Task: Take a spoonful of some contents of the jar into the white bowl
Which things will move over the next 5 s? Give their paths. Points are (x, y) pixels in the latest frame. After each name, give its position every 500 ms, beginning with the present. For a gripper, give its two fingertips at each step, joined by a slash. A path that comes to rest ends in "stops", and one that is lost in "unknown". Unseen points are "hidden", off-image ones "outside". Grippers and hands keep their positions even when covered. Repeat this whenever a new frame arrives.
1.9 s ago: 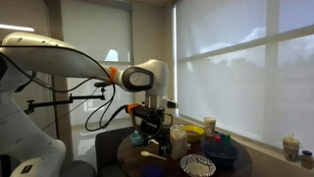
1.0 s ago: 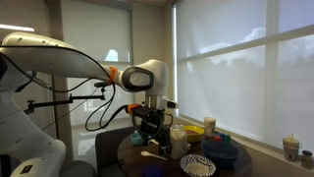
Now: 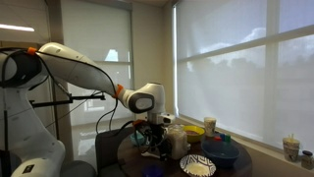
white plastic spoon: (153, 155) (153, 155) (153, 155) (153, 155) (152, 156) (153, 154) (154, 140) (155, 137) (169, 127) (182, 114) (184, 118)
gripper: (162, 160)/(154, 151) (157, 156)/(152, 147) (154, 159)/(152, 150) (156, 159)/(154, 150) (155, 158)/(155, 154) (156, 155)/(156, 154) (159, 140)/(158, 139) (159, 137)/(158, 136) (171, 125)/(171, 124) (184, 113)/(184, 112) (186, 117)/(186, 116)

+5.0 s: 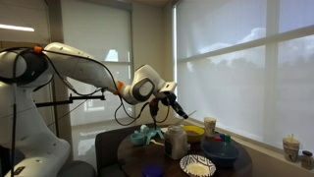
white plastic spoon: (184, 118) (180, 124) (178, 128) (177, 130) (178, 130) (180, 129) (182, 127) (185, 126) (191, 126) (196, 125) (200, 132)
gripper: (186, 117)/(186, 116) (183, 123)/(182, 122) (180, 126)/(179, 125) (179, 128)/(178, 127) (181, 130)/(181, 128) (181, 129)/(182, 128) (184, 125)/(184, 124) (187, 125)/(187, 123) (191, 121)/(192, 120) (199, 124)/(199, 123) (200, 135)/(201, 133)

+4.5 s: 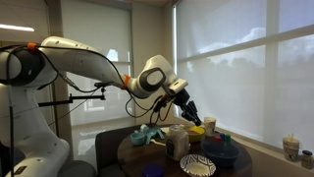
white plastic spoon: (197, 125) (200, 133) (204, 141) (205, 143) (202, 138) (201, 133) (202, 128) (205, 132) (208, 143) (200, 144) (190, 144)
gripper: (199, 125)/(199, 124) (200, 135)/(201, 134) (205, 142)/(205, 141) (208, 141)/(208, 140) (204, 137)/(204, 135) (203, 129)/(202, 128) (203, 125)/(202, 124) (206, 129)/(205, 128) (209, 142)/(209, 140) (203, 146)/(203, 144) (192, 144)/(193, 142)

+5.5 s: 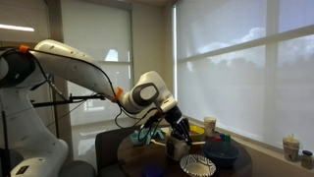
white plastic spoon: (188, 144) (183, 144) (167, 147) (156, 149) (154, 151) (148, 155) stops
gripper: (190, 144)/(191, 142) (185, 144)/(186, 142) (168, 148)/(169, 146) (157, 150)/(159, 149) (155, 151)/(157, 150) (148, 157)/(150, 156) (148, 156)/(151, 153) (149, 144)/(153, 137) (148, 130)/(150, 124) (148, 120)/(148, 115) (149, 116)/(149, 112)

